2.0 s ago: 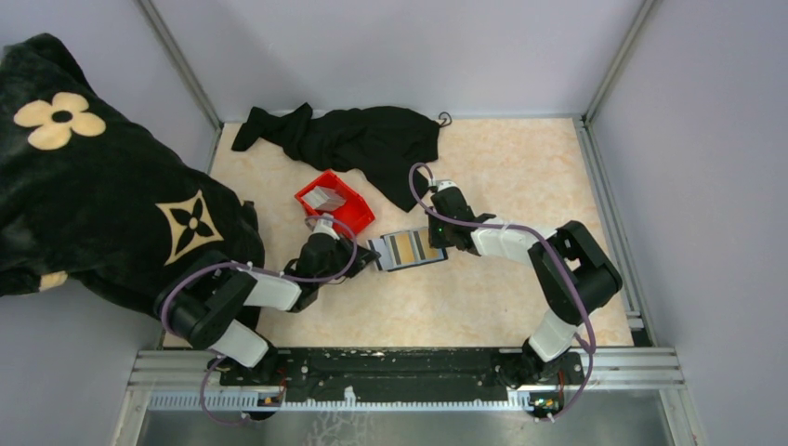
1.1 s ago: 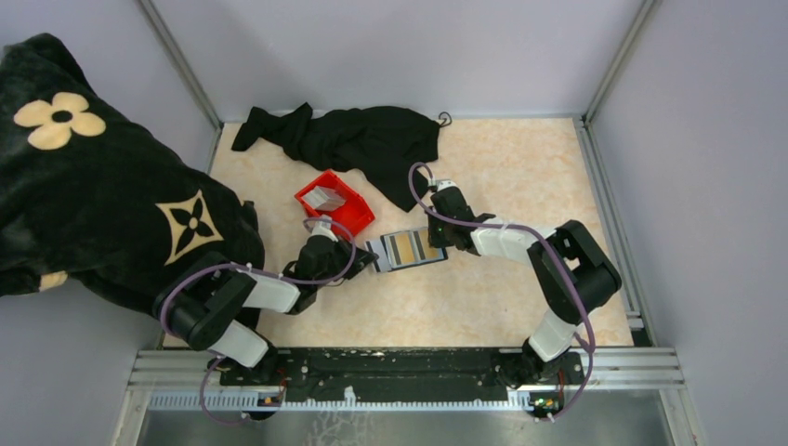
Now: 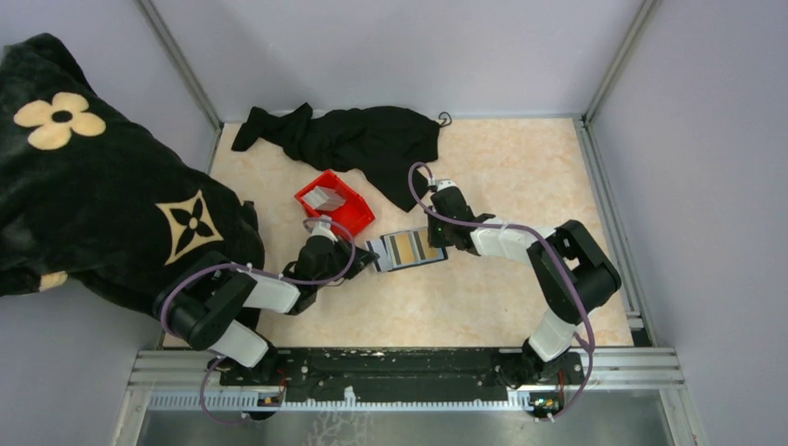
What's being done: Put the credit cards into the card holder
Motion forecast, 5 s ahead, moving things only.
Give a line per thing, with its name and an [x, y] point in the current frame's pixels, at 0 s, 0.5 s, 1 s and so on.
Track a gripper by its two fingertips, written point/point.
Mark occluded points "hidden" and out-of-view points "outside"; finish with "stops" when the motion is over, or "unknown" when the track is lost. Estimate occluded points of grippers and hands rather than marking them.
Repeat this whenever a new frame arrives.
grey credit card with black stripe: [379, 255] [380, 256] [381, 256] [382, 256] [383, 256] [386, 251] [397, 243] [412, 242] [414, 246] [410, 246] [406, 245]
robot's left gripper: [378, 255]/[378, 255] [378, 255]/[378, 255] [379, 255]/[379, 255] [380, 256]/[380, 256] [381, 257]/[381, 257] [383, 253]/[383, 253] [396, 241]/[396, 241] [411, 241]/[411, 241] [412, 246]/[412, 246] [413, 246]/[413, 246] [406, 239]/[406, 239]
robot's right gripper: [428, 239]/[428, 239] [428, 239]/[428, 239] [428, 238]/[428, 238] [428, 238]/[428, 238] [428, 238]/[428, 238] [428, 238]/[428, 238] [428, 238]/[428, 238] [433, 237]/[433, 237] [447, 231]/[448, 231] [433, 239]/[433, 239] [428, 239]/[429, 238]

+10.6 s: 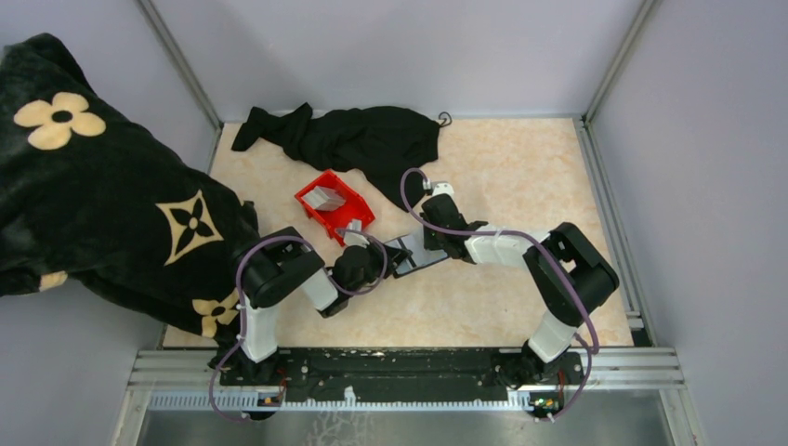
robot's left gripper: [412, 252]/[412, 252] [417, 255]/[417, 255] [419, 253]/[419, 253] [420, 253]/[420, 253] [421, 253]/[422, 251] [423, 252]/[426, 250] [427, 251]/[431, 248] [422, 254]/[433, 246] [422, 253]/[436, 246] [417, 257]/[428, 252] [409, 260]/[418, 255]
robot's right gripper: [427, 238]/[428, 237] [433, 240]/[435, 240] [445, 239]/[450, 239] [448, 239]/[452, 239] [445, 238]/[449, 238] [445, 238]/[449, 237] [447, 236]/[451, 236] [445, 237]/[449, 237] stops

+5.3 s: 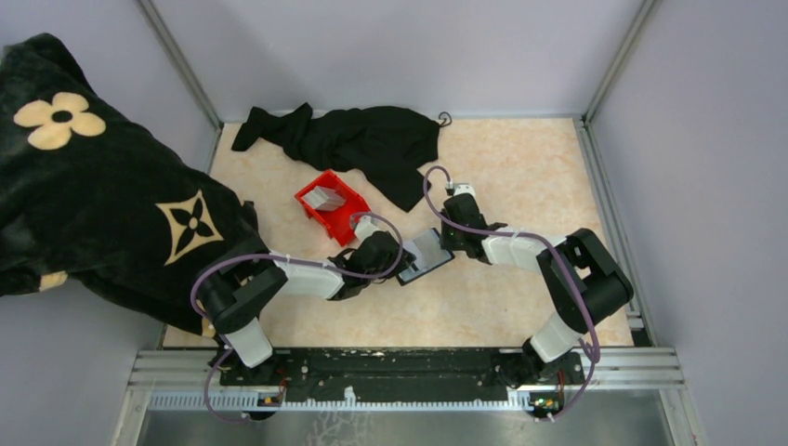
robot's left gripper: [406, 261]/[412, 257] [402, 261]/[407, 259] [407, 261]/[407, 261] [400, 270]/[400, 270] [402, 270]/[402, 270] [410, 257]/[410, 257] [407, 265]/[407, 265] [410, 263]/[410, 263] stops

